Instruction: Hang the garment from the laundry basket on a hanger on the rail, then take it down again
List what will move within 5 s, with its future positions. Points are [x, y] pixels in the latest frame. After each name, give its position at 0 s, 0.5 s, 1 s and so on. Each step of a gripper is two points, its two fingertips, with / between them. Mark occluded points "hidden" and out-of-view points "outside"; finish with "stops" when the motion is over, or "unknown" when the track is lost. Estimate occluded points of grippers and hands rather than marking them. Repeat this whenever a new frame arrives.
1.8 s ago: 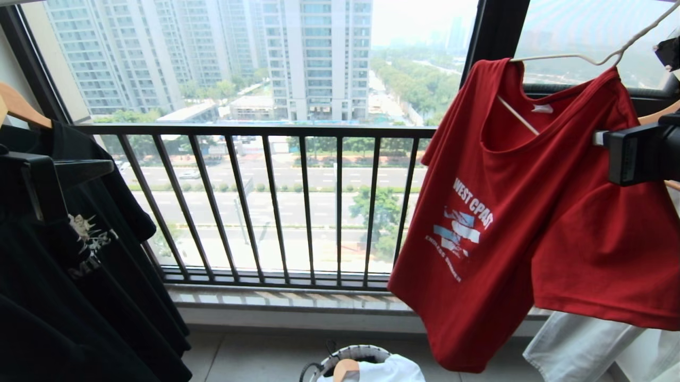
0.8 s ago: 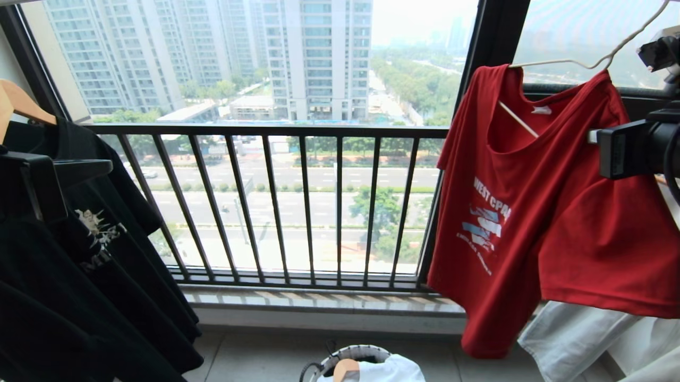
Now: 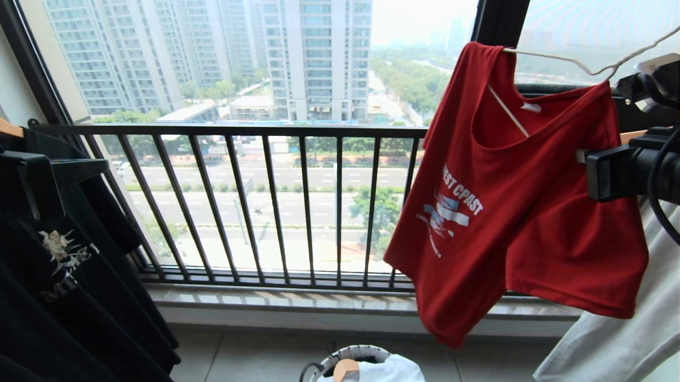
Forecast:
red printed T-shirt: [521, 191] [527, 205] [534, 219] [548, 232] [564, 240] [571, 245] [577, 248] [583, 250] [565, 242] [572, 246] [578, 249]
white wire hanger: [574, 95] [567, 97] [560, 99] [574, 105] [591, 110] [604, 115] [610, 119] [612, 120] [582, 110] [595, 113] [607, 116]
robot's right gripper: [576, 162]/[580, 161] [576, 169]/[579, 168] [564, 175]/[595, 164] [580, 178]/[645, 158] [641, 164]/outside outside outside outside outside outside outside

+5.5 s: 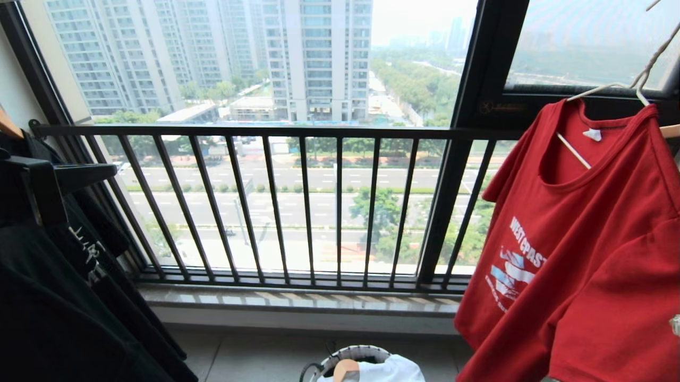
red printed T-shirt: [584, 253] [584, 253] [580, 253] [576, 253] [573, 253] [583, 255] [578, 256] [557, 254] [555, 260] [555, 267] [555, 274]
white wire hanger: [618, 119] [614, 117] [613, 118] [612, 120] [612, 122] [619, 125] [612, 121] [587, 115] [590, 117] [605, 120] [620, 123]
robot's left gripper: [115, 167]/[117, 167] [115, 166]/[117, 166] [114, 166]/[116, 166] [108, 162]/[110, 162] [107, 159]/[109, 159] [110, 158]/[112, 159] [154, 202]/[155, 203] [133, 238]/[135, 240] [85, 303]/[86, 305] [20, 332]/[21, 333] outside
robot's right gripper: [675, 317]/outside [649, 281]/[650, 280] [665, 308]/[666, 306] [674, 346]/[675, 345] [672, 360]/outside outside outside stops

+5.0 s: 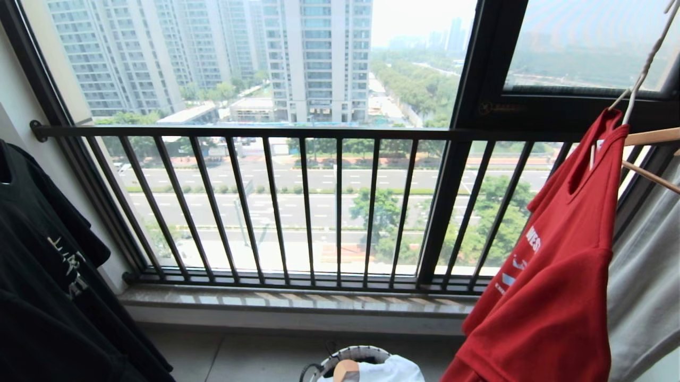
red printed T-shirt: [555, 274] [538, 259] [522, 244] [515, 231] [501, 231] [522, 250] [542, 268] [542, 273] [530, 267] [525, 257] [525, 267]
white wire hanger: [620, 123] [608, 116] [595, 110] [578, 106] [572, 106] [590, 111] [609, 117] [605, 119] [587, 118] [571, 115] [574, 123]

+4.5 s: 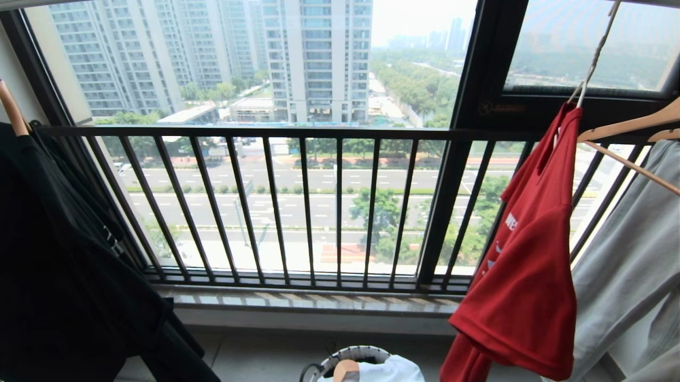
red printed T-shirt: [525, 257] [526, 268] [546, 278] [560, 280] [546, 279] [531, 277] [524, 276] [541, 277] [555, 278] [553, 278] [542, 277]
white wire hanger: [569, 115] [575, 126] [592, 159] [599, 174] [585, 168] [571, 163] [564, 160] [576, 164] [590, 170] [592, 171] [582, 167]

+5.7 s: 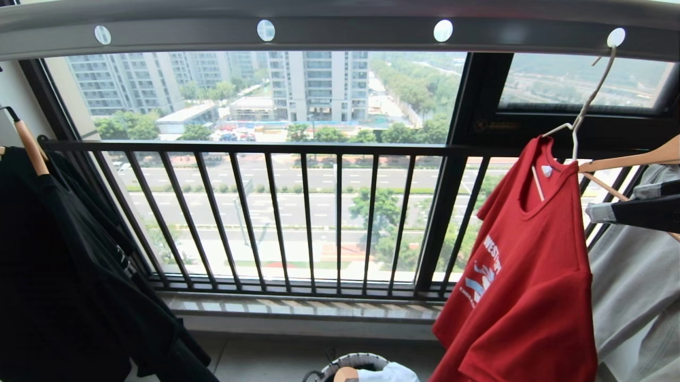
red printed T-shirt: [525, 276] [539, 277] [553, 278] [548, 277] [541, 276] [552, 274] [560, 270] [555, 268] [558, 269] [566, 270] [564, 271]
white wire hanger: [566, 160] [579, 165] [591, 169] [588, 168] [583, 167] [582, 166] [582, 166] [585, 165] [590, 164] [594, 163] [596, 163]
robot's right gripper: [587, 208]/[632, 191] [548, 203]/[617, 187] [548, 169]/[625, 156] [551, 148]/[634, 141] [557, 155]/[641, 148] [577, 150]/[664, 145] [563, 154]/[640, 150] [560, 150]/[605, 148] [585, 148]/[588, 148] [591, 142]/[594, 142] [593, 141]/[596, 141]

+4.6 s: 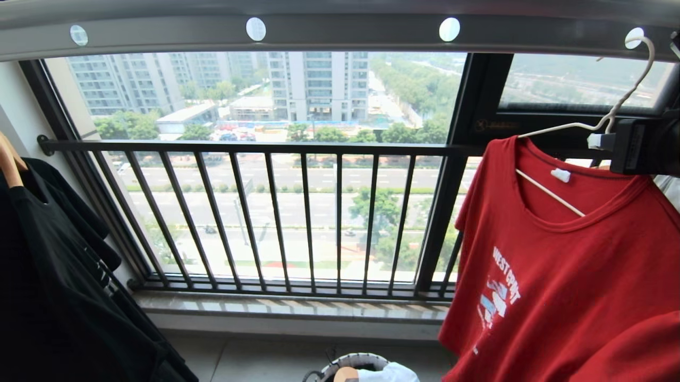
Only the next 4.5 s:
red printed T-shirt: [568, 271] [563, 271] [565, 269] [566, 265] [569, 265] [571, 263] [577, 275] [560, 314] [523, 336] [505, 337]
white wire hanger: [595, 163] [596, 163] [600, 159] [608, 155] [617, 155] [626, 154] [631, 177] [611, 248] [573, 294] [523, 297]
robot's right gripper: [592, 142]/[595, 142] [594, 141]/[597, 141] [601, 137]/[604, 137] [612, 131]/[615, 130] [628, 133]/[632, 133] [662, 120]/[665, 119] outside [660, 231]/[662, 230] [602, 283]/[603, 281] [521, 272]/[522, 271]

